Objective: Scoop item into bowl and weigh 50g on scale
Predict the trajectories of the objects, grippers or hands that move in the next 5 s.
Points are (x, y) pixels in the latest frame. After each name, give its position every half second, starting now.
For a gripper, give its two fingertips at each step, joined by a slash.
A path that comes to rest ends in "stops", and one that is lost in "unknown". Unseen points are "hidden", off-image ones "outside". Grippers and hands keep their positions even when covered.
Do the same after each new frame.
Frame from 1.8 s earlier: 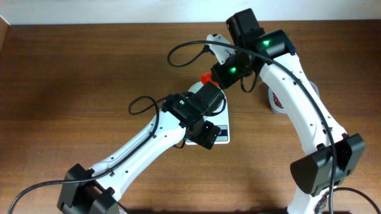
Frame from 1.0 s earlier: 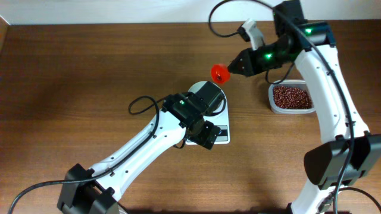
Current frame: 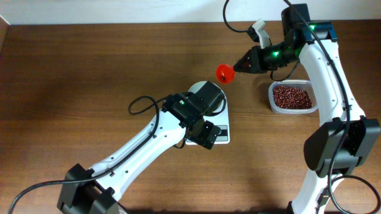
red measuring scoop: (238, 70) (238, 71) (238, 72) (238, 75) (243, 76) (259, 76) (298, 78) (306, 84) (302, 84) (292, 86) (310, 89)
robot's right gripper: (236, 68)/(236, 68) (236, 69)/(236, 69) (236, 69)/(236, 69) (237, 74)/(237, 74) (240, 78)/(240, 78) (255, 75)/(255, 75) (298, 78)/(298, 78) (302, 83)/(302, 83) (299, 82)/(299, 82) (283, 87)/(283, 88) (307, 87)/(309, 88)

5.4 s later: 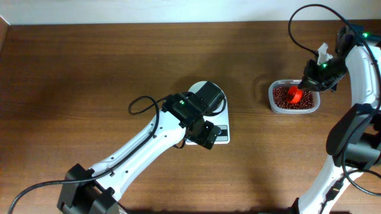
robot's left gripper: (183, 126)/(210, 138) (183, 126)/(210, 138) (183, 126)/(210, 138) (183, 126)/(210, 138) (183, 126)/(210, 138) (183, 126)/(210, 138) (183, 126)/(210, 138) (183, 126)/(210, 138) (183, 126)/(210, 138) (178, 116)/(208, 129) (160, 117)/(192, 132)
robot's right gripper: (300, 87)/(300, 87) (290, 88)/(295, 91) (294, 76)/(314, 85) (302, 58)/(325, 64) (281, 56)/(302, 60) stops

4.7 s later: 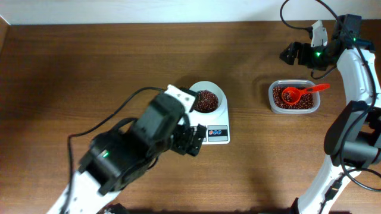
robot's left gripper: (171, 114)/(202, 128) (159, 123)/(189, 138) (148, 127)/(175, 144) (145, 131)/(171, 149) (134, 128)/(161, 135) (119, 130)/(150, 135) stops
robot's right gripper: (281, 56)/(302, 60) (281, 56)/(302, 60) (281, 56)/(302, 60) (281, 56)/(302, 60) (281, 56)/(302, 60) (281, 56)/(302, 60) (281, 56)/(302, 60) (281, 56)/(302, 60) (281, 56)/(302, 60) (309, 24)/(342, 22) (326, 28)/(371, 19)

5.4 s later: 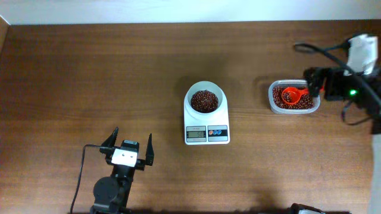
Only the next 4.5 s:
robot's right gripper: (305, 74)/(340, 72) (260, 119)/(284, 113) (252, 126)/(275, 118) (251, 126)/(275, 116) (252, 128)/(276, 118) (253, 136)/(279, 124) (257, 139)/(286, 126) (264, 134)/(295, 125) stops

